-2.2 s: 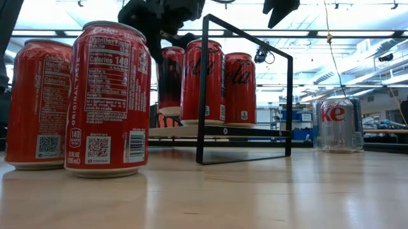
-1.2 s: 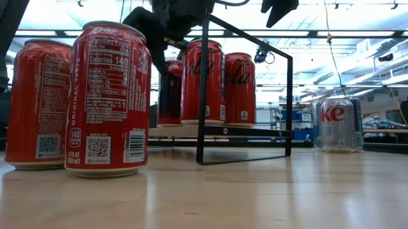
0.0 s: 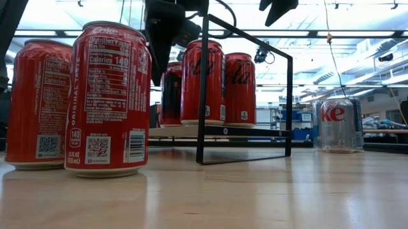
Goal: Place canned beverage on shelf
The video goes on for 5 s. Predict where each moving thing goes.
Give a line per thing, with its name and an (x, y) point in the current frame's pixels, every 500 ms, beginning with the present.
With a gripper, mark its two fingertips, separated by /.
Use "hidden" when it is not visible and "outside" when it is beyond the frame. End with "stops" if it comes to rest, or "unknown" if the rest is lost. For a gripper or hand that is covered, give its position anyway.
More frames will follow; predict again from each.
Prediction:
red Coca-Cola can with white script: (176, 95) (177, 95) (180, 95) (182, 95) (183, 95) (185, 96) stops
robot's left gripper: (157, 86)/(163, 72) (162, 84)/(181, 69) (172, 84)/(196, 71) (174, 91)/(196, 78) (186, 90)/(183, 81) (195, 89)/(180, 84) (195, 91)/(179, 84) (184, 86)/(192, 72) (182, 90)/(204, 76) (184, 93)/(197, 83) (199, 90)/(180, 85)
robot's right gripper: (262, 11)/(268, 26) (259, 10)/(266, 26) (258, 10)/(264, 25) (257, 10)/(264, 25) (257, 9)/(263, 25) (257, 8)/(264, 23) stops

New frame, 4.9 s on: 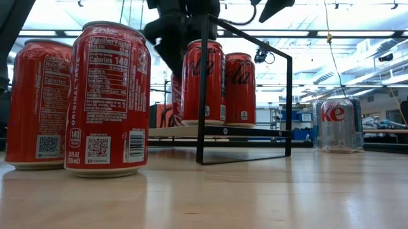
red Coca-Cola can with white script: (187, 95) (189, 94) (197, 94) (192, 94) (176, 94) (169, 92) (173, 92) stops
robot's left gripper: (196, 91)/(182, 84) (200, 89)/(180, 86) (203, 91)/(198, 82) (196, 92)/(193, 83) (177, 93)/(175, 82) (174, 90)/(169, 76) (179, 89)/(175, 75) (181, 89)/(177, 73) (177, 91)/(173, 73) (171, 85)/(166, 66) (142, 63)/(132, 38)
robot's right gripper: (254, 6)/(261, 22) (254, 6)/(261, 22) (261, 8)/(266, 23) (262, 9)/(266, 25) (262, 9)/(267, 25) (263, 5)/(268, 23) stops

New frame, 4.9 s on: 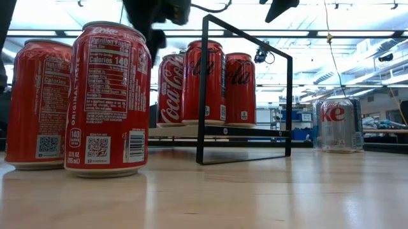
red Coke Original Taste can: (108, 99) (108, 99) (108, 99) (108, 99) (108, 99) (108, 99) (108, 99) (123, 63) (138, 26) (147, 26) (163, 48)
robot's left gripper: (150, 68)/(143, 45) (130, 32)/outside (146, 10)/outside (163, 32)/outside (151, 68)/(92, 35) (151, 83)/(91, 48) (151, 88)/(97, 59) (154, 76)/(118, 46) (168, 23)/outside (158, 30)/(153, 4) (164, 52)/(165, 39)
robot's right gripper: (262, 5)/(268, 23) (261, 4)/(267, 22) (260, 4)/(266, 20) outside/(264, 16) stops

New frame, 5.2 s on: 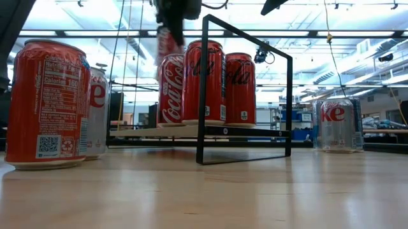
robot's left gripper: (179, 57)/(183, 46) (194, 76)/(204, 63) (205, 80)/(218, 69) (204, 92)/(217, 83) (206, 94)/(220, 84) (206, 93)/(220, 82) (210, 82)/(223, 67) (207, 68)/(219, 53) (187, 44)/(192, 25) (146, 35)/(144, 9) (105, 28)/outside
robot's right gripper: outside/(263, 15) outside/(261, 14) outside/(259, 13) outside/(259, 13) outside/(259, 13) outside/(259, 13) outside/(259, 13) outside/(259, 13) (266, 6)/(272, 19) (269, 2)/(272, 16) (268, 1)/(271, 15)

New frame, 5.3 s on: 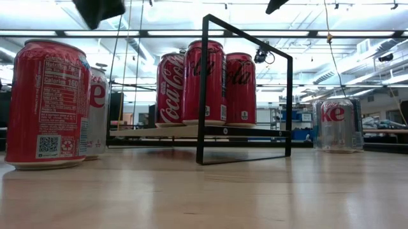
red soda can with blue patch: (48, 104) (48, 104) (48, 104) (48, 104) (48, 104) (48, 104) (48, 105) (47, 105) (52, 104) (63, 102) (112, 60)
robot's left gripper: (94, 27)/outside (96, 37)/(18, 7) (100, 40)/(17, 18) (105, 38)/(22, 16) (100, 46)/(16, 25) (95, 63)/(8, 50) (95, 72)/(10, 62) (90, 92)/(6, 86) (90, 101)/(9, 95) (105, 95)/(33, 87) (142, 62)/(97, 42)

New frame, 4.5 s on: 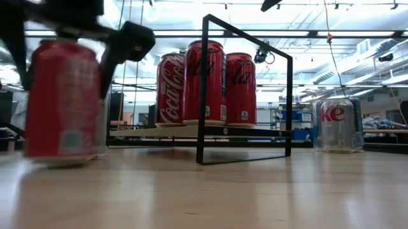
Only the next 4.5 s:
red soda can with blue patch: (63, 102) (112, 60) (135, 54) (130, 65) (135, 74) (150, 80) (147, 90) (155, 92) (163, 93) hidden
robot's left gripper: (105, 95)/(33, 87) (142, 62)/(97, 42) (151, 60)/(128, 38) (144, 70)/(129, 53) (144, 77)/(137, 63) (154, 83)/(159, 72) (149, 91)/(155, 84) (157, 93)/(164, 84) (165, 93)/(173, 85) (175, 95)/(185, 86)

